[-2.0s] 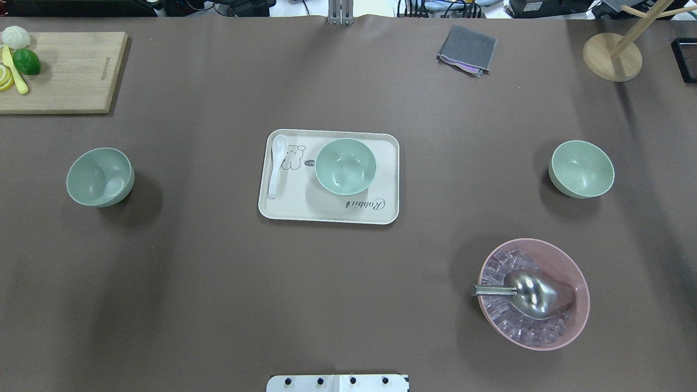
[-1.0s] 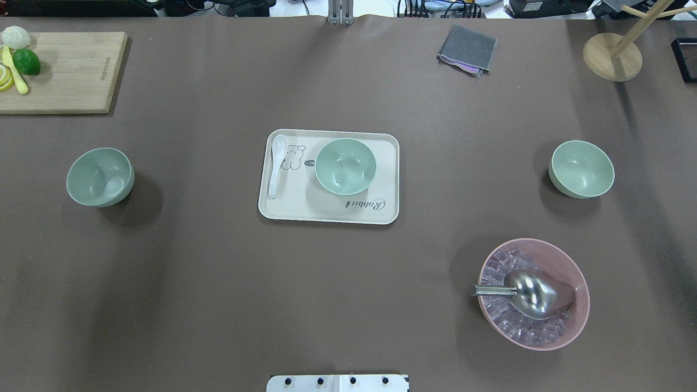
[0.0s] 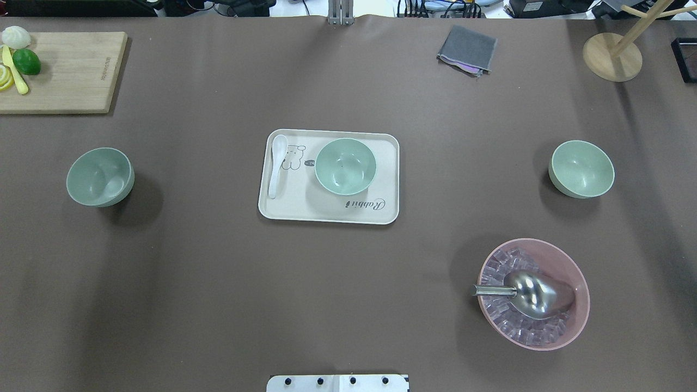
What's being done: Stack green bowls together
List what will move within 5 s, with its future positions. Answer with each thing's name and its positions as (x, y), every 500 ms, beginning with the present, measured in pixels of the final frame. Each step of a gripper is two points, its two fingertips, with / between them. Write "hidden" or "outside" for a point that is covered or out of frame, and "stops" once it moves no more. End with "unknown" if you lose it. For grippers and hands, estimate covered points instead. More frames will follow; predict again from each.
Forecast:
green bowl: (582, 170) (582, 170) (582, 170) (582, 170) (582, 170) (582, 170) (582, 170) (579, 169) (546, 146) (478, 125) (392, 129)
robot's left gripper: outside outside outside outside outside outside outside outside outside outside/(8, 173) outside/(35, 167)
robot's right gripper: outside outside outside outside outside (633, 149)/(670, 146) (591, 165)/(624, 162) (591, 170)/(612, 168) (582, 156)/(584, 156) (495, 117)/(497, 118) (411, 133)/(413, 133)

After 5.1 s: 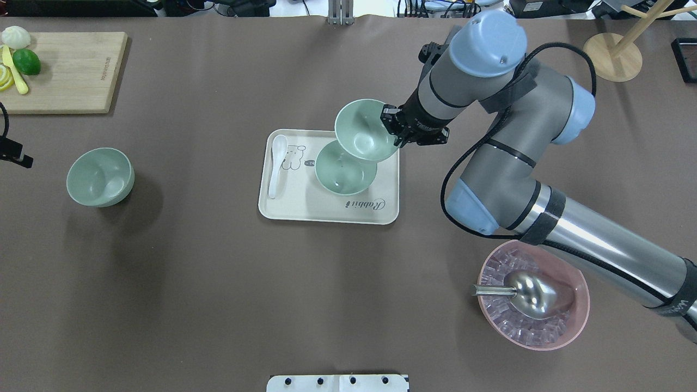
green bowl: (367, 131) (351, 139) (341, 150) (344, 165) stops
green bowl: (100, 177) (100, 177) (100, 177) (100, 177) (100, 177) (109, 176) (127, 171) (189, 141) (262, 132) (327, 144) (346, 154)
robot's left gripper: (1, 169)/(38, 166) (5, 167)/(42, 164) (6, 167)/(42, 164) (14, 167)/(51, 162) (39, 174)/(77, 170) (62, 180)/(93, 177) (107, 176)/(109, 176) (161, 149)/(163, 148) (249, 140)/(250, 140) (299, 159)/(300, 159) (316, 165)/(317, 165)
robot's right gripper: (398, 142)/(400, 143) (377, 156)/(379, 157) (369, 158)/(371, 159) (360, 153)/(382, 162) (390, 121)/(428, 141) (419, 115)/(458, 135) (433, 117)/(471, 136) (468, 109)/(506, 127) (563, 121)/(603, 129) (617, 134)/(658, 137) (619, 135)/(660, 138)

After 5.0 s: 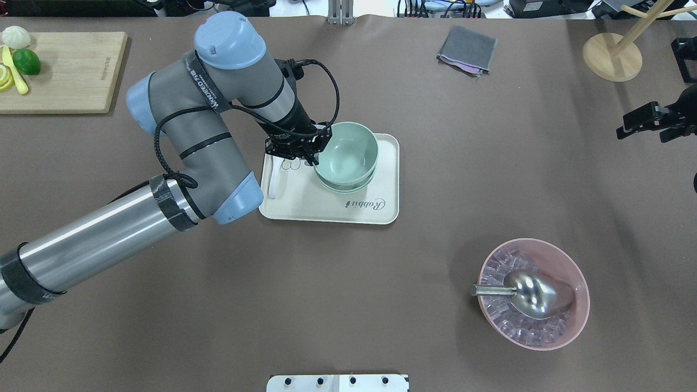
robot's left gripper: (316, 165)/(317, 165) (317, 162)/(320, 161) (276, 150)/(312, 142) (132, 141)/(174, 144) outside/(26, 152) outside outside stops
robot's right gripper: (619, 135)/(660, 138) (623, 133)/(663, 137) (628, 130)/(669, 134) (654, 126)/(694, 127) (682, 128)/outside outside outside outside outside outside outside

